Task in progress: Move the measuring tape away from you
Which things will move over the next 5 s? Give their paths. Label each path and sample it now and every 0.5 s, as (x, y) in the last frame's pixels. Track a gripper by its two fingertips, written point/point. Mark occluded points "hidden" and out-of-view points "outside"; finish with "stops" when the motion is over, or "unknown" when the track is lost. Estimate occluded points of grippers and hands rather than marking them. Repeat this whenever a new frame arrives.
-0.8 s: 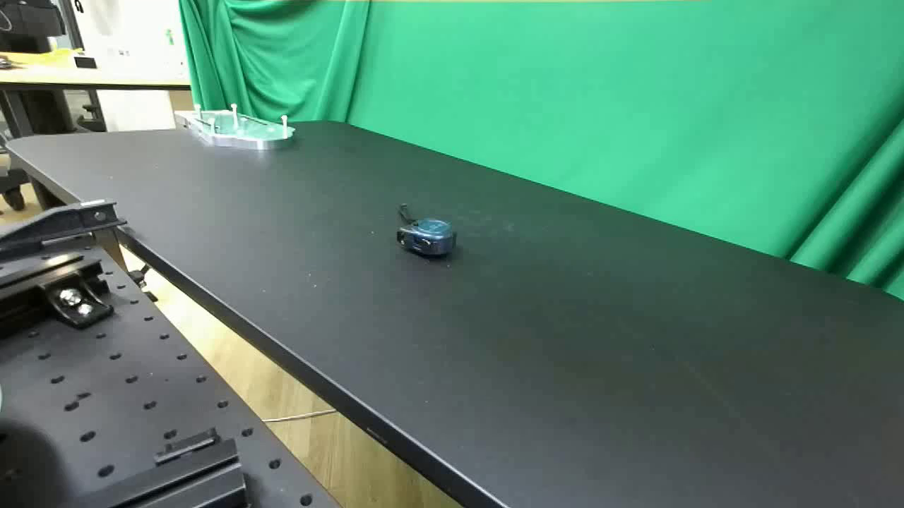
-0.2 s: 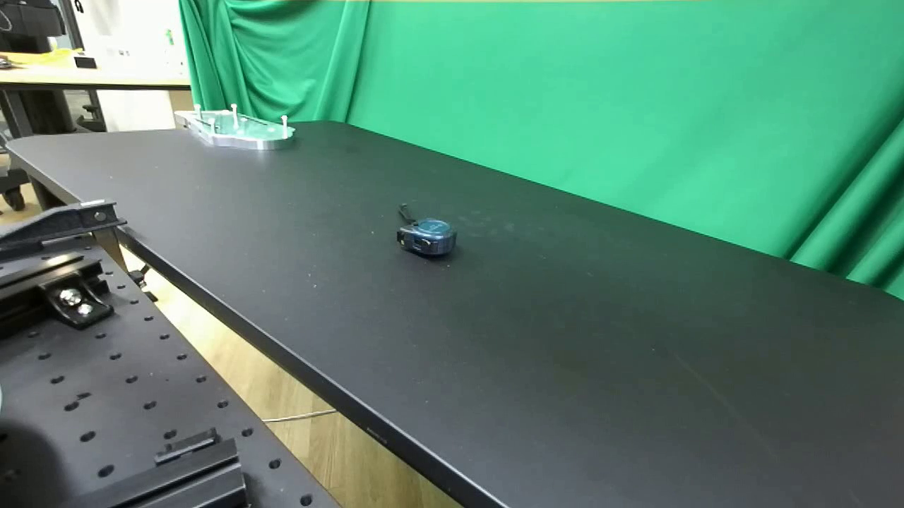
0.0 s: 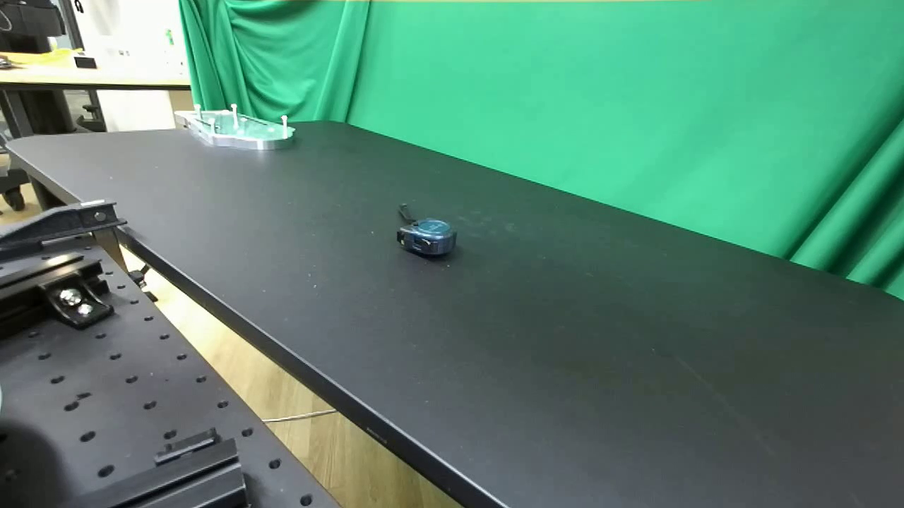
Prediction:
black Robotiq gripper: outside outside outside outside (435, 124)/(516, 135) (421, 138)/(496, 152) (412, 168)/(484, 185) (405, 198)/(473, 218) (405, 214)/(470, 234) (415, 222)/(476, 240) (421, 214)/(474, 230)

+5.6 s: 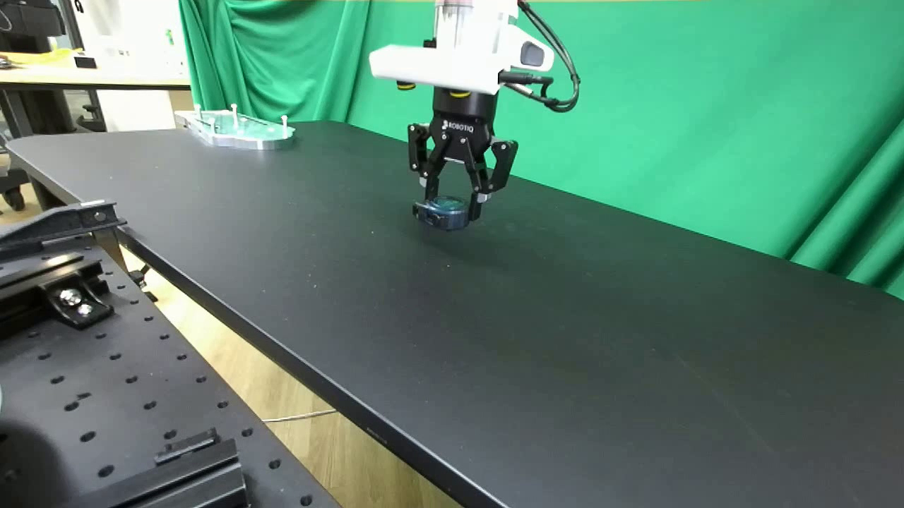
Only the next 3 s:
blue measuring tape: (442, 213) (463, 205) (483, 197) (493, 207) (496, 216) (489, 226) (489, 226)
black Robotiq gripper: (429, 202)/(472, 217) (451, 194)/(491, 210) (472, 186)/(510, 203) (482, 196)/(521, 213) (484, 205)/(524, 220) (479, 205)/(530, 221) (475, 193)/(531, 212)

